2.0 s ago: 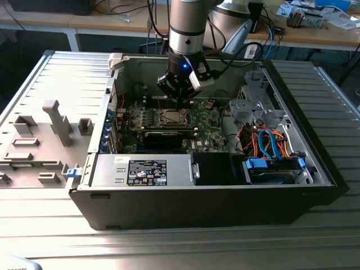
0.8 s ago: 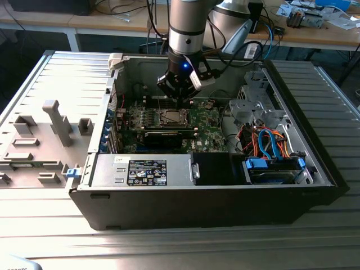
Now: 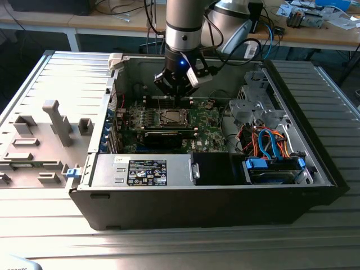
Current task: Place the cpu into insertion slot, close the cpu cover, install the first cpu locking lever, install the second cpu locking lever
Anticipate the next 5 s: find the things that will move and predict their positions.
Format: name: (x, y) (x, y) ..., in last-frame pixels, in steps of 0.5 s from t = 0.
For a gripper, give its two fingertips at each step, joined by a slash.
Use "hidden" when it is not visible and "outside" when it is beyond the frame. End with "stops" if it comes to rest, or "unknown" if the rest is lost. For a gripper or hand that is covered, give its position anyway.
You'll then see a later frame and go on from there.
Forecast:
gripper: (176, 109)/(176, 109) (172, 109)/(172, 109) (165, 108)/(165, 108) (157, 107)/(156, 107) (152, 107)/(152, 107) (151, 101)/(151, 101) (151, 99)/(151, 99) (151, 95)/(151, 95) (151, 95)/(151, 95) (154, 95)/(154, 95) (157, 95)/(157, 95)

